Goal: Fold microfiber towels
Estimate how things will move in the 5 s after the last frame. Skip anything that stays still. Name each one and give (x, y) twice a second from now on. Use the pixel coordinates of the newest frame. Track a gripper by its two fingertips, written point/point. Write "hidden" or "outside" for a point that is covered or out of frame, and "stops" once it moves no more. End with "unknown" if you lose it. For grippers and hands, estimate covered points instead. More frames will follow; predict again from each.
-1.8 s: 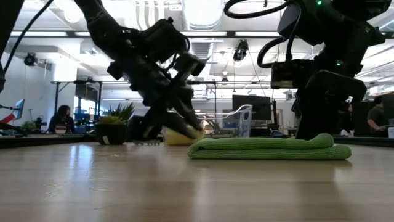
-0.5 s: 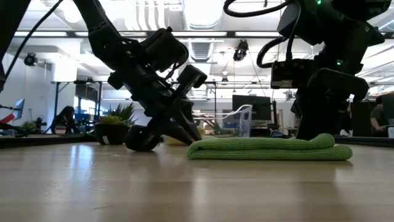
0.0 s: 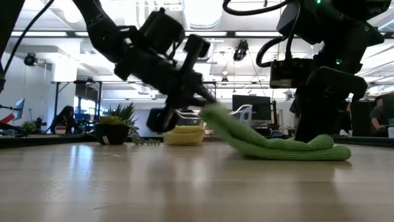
green microfiber towel: (271, 139) (271, 135) (268, 137) (266, 138) (264, 138) (262, 138) (261, 137) (269, 133) (284, 132) (290, 132) (304, 130)
robot's left gripper: (219, 108)/(219, 107) (226, 101)/(226, 101) (222, 107)/(222, 107) (222, 106)/(222, 106) (219, 109)/(219, 109) (219, 108)/(219, 108) (222, 103)/(222, 103) (237, 96)/(237, 96) (269, 98)/(269, 98) (278, 99)/(278, 99) (287, 85)/(287, 85)
robot's right gripper: (295, 153)/(295, 153) (290, 150)/(290, 150) (256, 131)/(256, 131) (250, 146)/(250, 146) (237, 148)/(237, 148) (243, 145)/(243, 145) (243, 137)/(243, 137) (283, 104)/(283, 104) (311, 101)/(311, 101) (314, 98)/(314, 98) (314, 99)/(314, 99)

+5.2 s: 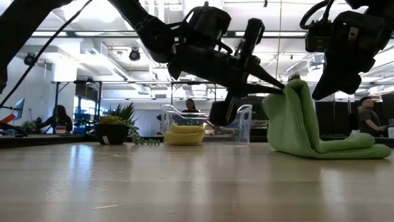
green microfiber towel: (313, 128) (311, 131) (300, 131) (291, 134) (280, 128) (280, 126) (280, 125) (278, 125) (282, 128) (289, 131) (293, 135)
robot's left gripper: (286, 91)/(286, 91) (285, 96)/(285, 96) (282, 95)/(282, 95) (259, 101)/(259, 101) (262, 89)/(262, 89) (262, 90)/(262, 90) (263, 88)/(263, 88) (264, 87)/(264, 87) (265, 88)/(265, 88) (284, 103)/(284, 103) (286, 109)/(289, 103)
robot's right gripper: (314, 99)/(314, 99) (309, 123)/(309, 123) (289, 154)/(289, 154) (267, 147)/(267, 147) (252, 148)/(252, 148) (260, 141)/(260, 141) (271, 151)/(271, 151) (264, 147)/(265, 147) (279, 116)/(279, 116) (302, 106)/(302, 106) (300, 105)/(300, 105)

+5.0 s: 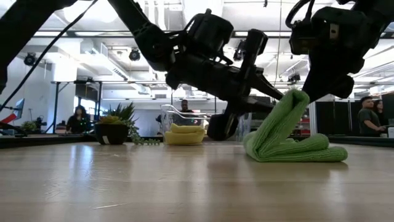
green microfiber towel: (293, 135) (295, 141) (295, 142) (294, 143) (293, 143) (293, 143) (294, 147) (291, 146) (290, 145) (289, 145) (281, 132)
robot's left gripper: (286, 109)/(289, 103) (279, 89)/(285, 68) (230, 93)/(235, 78) (229, 94)/(234, 78) (219, 104)/(223, 88) (217, 103)/(220, 86) (216, 103)/(220, 85) (217, 103)/(220, 85) (217, 103)/(221, 85) (217, 103)/(221, 85) (220, 100)/(223, 82)
robot's right gripper: (300, 105)/(300, 105) (303, 102)/(303, 102) (296, 115)/(296, 115) (294, 133)/(294, 133) (302, 83)/(300, 85) (327, 104)/(299, 106) (361, 158)/(326, 154) (348, 166)/(319, 159) (332, 171)/(319, 167) (321, 159)/(320, 159) (306, 128)/(306, 128)

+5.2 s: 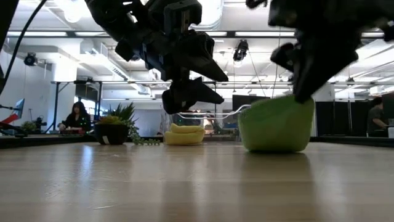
green microfiber towel: (276, 124) (262, 106) (244, 86) (226, 76) (207, 69) (188, 80) (178, 90) (178, 92) (180, 92) (184, 93) (189, 98)
robot's left gripper: (220, 97)/(223, 79) (222, 62)/(223, 44) (198, 33)/(199, 17) (176, 24)/(178, 10) (167, 15)/(172, 3) (144, 17)/(148, 7) (134, 24)/(138, 14) (136, 29)/(140, 20) (138, 27)/(141, 17) (143, 31)/(147, 21) (153, 32)/(158, 21)
robot's right gripper: (296, 102)/(296, 102) (272, 67)/(271, 67) (249, 39)/(249, 39) (226, 33)/(226, 33) (211, 35)/(211, 35) (195, 56)/(195, 56) (181, 68)/(181, 68) (180, 77)/(180, 77) (181, 87)/(181, 87) (186, 69)/(186, 69) (189, 72)/(189, 72)

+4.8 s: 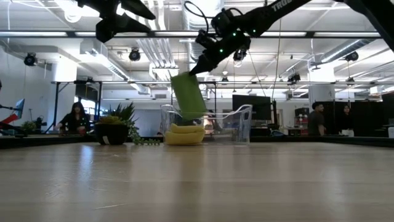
green microfiber towel: (188, 96) (190, 102) (185, 106) (186, 112) (186, 116) stops
robot's left gripper: (151, 31)/(155, 21) (155, 31)/(160, 20) (155, 30)/(160, 20) (155, 30)/(160, 20) (155, 31)/(160, 20) (155, 31)/(160, 21) (155, 32)/(160, 21) (155, 35)/(160, 26) stops
robot's right gripper: (189, 74)/(189, 74) (190, 81)/(190, 81) (185, 90)/(185, 90) (187, 104)/(187, 104) (185, 113)/(185, 113) (196, 118)/(196, 118) (194, 102)/(192, 103) (205, 109)/(206, 110) (210, 130)/(210, 130) (199, 123)/(199, 123) (192, 118)/(192, 118)

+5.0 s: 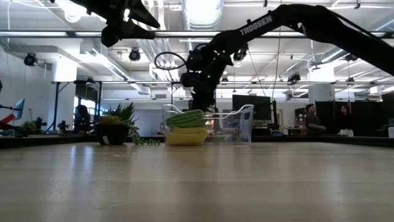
robot's left gripper: (155, 37)/(160, 28) (155, 37)/(160, 28) (155, 37)/(160, 28) (155, 37)/(160, 28) (155, 38)/(160, 29) (156, 38)/(160, 29) (156, 38)/(161, 28) (159, 44)/(164, 35) (160, 41)/(165, 32) stops
robot's right gripper: (192, 118)/(192, 118) (182, 126)/(182, 126) (194, 118)/(194, 118) (200, 125)/(200, 125) (198, 121)/(198, 121) (197, 119)/(197, 119) (184, 113)/(184, 113) (179, 124)/(179, 124) (176, 113)/(176, 113) (181, 118)/(181, 118) (188, 114)/(188, 114)

